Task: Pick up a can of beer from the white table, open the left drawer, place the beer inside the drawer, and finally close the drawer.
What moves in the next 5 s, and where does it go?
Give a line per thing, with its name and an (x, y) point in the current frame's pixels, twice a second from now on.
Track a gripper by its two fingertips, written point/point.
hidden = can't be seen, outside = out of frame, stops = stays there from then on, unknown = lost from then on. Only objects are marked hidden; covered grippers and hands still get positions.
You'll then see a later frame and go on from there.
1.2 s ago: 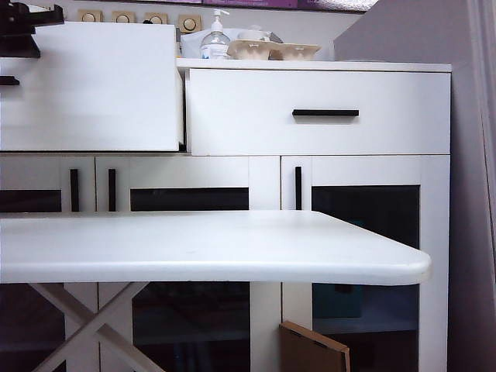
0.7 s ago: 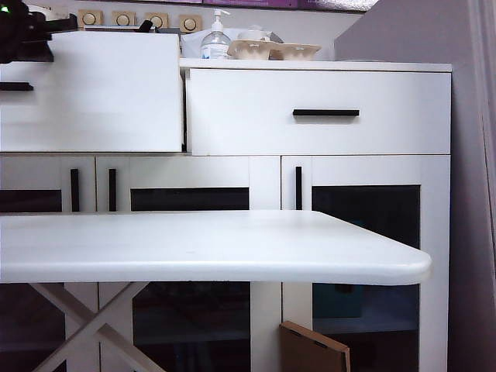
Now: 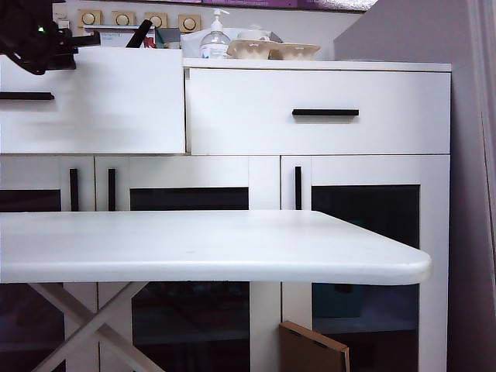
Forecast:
white drawer with black handle: (91, 100) (93, 105) (94, 109) stops
black robot gripper: (99, 42)/(98, 34) (111, 54)/(109, 46) (121, 65)/(119, 58) outside outside outside outside outside outside outside outside

